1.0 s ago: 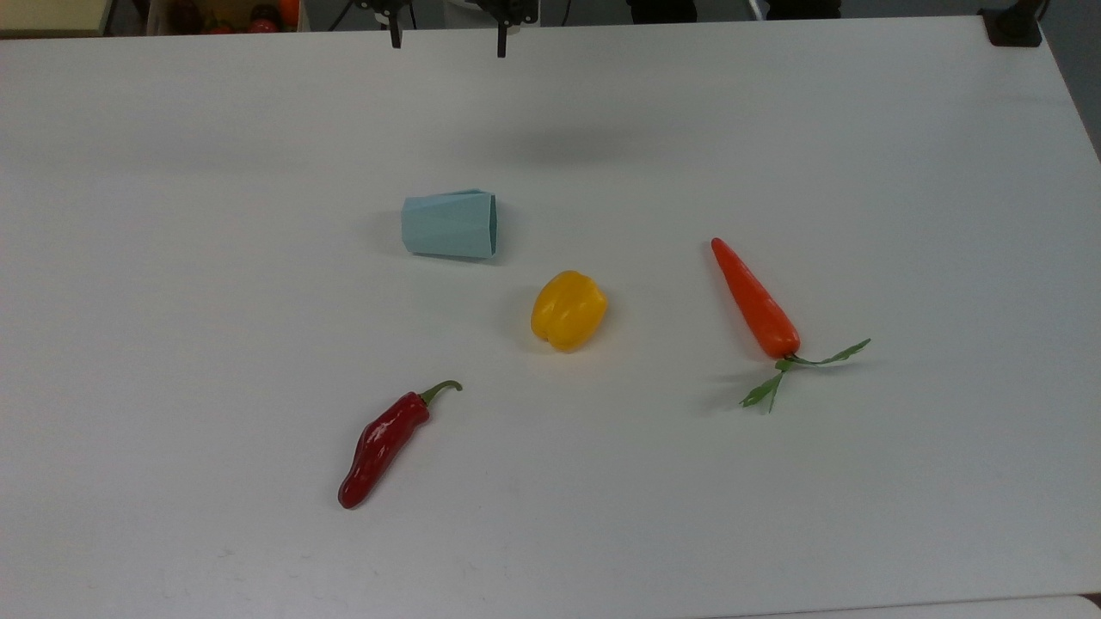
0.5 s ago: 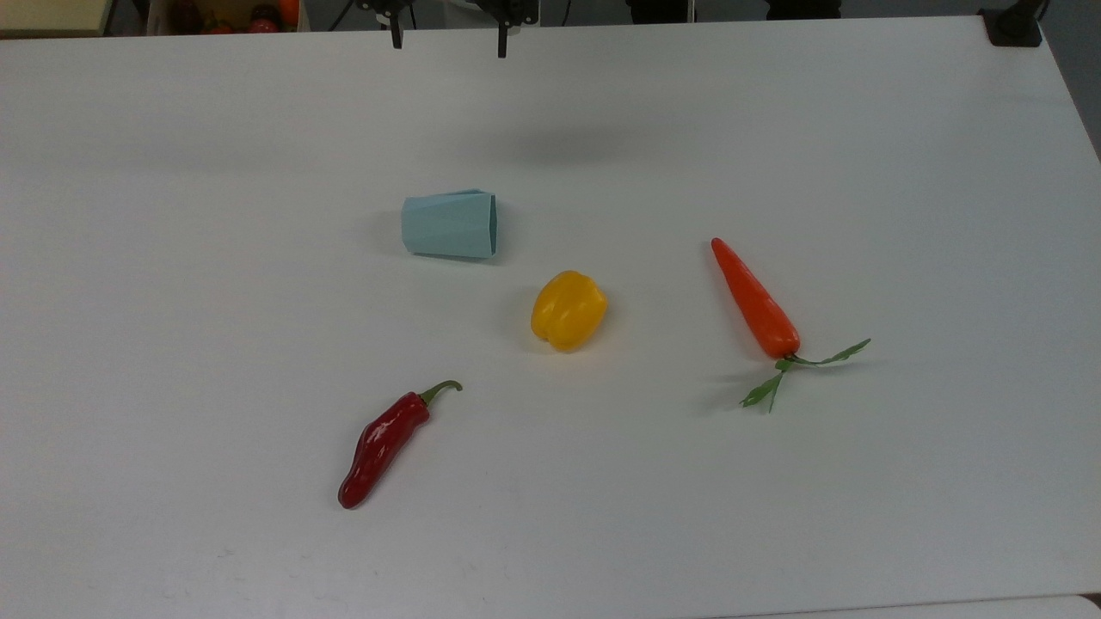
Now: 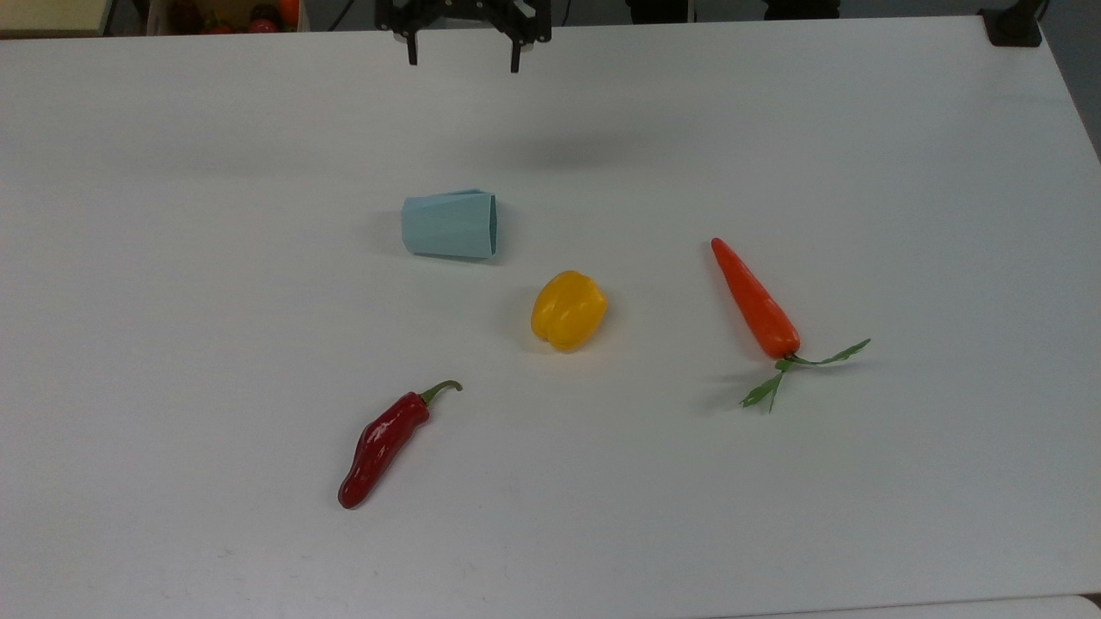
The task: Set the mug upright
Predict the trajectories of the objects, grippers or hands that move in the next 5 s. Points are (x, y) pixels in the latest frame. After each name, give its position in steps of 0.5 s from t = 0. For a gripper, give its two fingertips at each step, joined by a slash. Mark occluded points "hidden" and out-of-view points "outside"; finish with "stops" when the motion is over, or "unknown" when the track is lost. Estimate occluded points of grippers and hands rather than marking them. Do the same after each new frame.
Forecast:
light blue hexagonal mug: (451, 225) (451, 225) (451, 225) (451, 225) (452, 221) (440, 193) (475, 177) (505, 213) (490, 235) stops
gripper: (419, 61)/(509, 68) (455, 123)/(532, 141) (464, 171)/(526, 197) (443, 183)/(490, 215) (438, 194)/(453, 204) (413, 183)/(418, 186) (455, 161)/(461, 162) (467, 221)/(473, 221) (435, 226)/(470, 227) (397, 173)/(478, 175) (371, 32)/(465, 41)

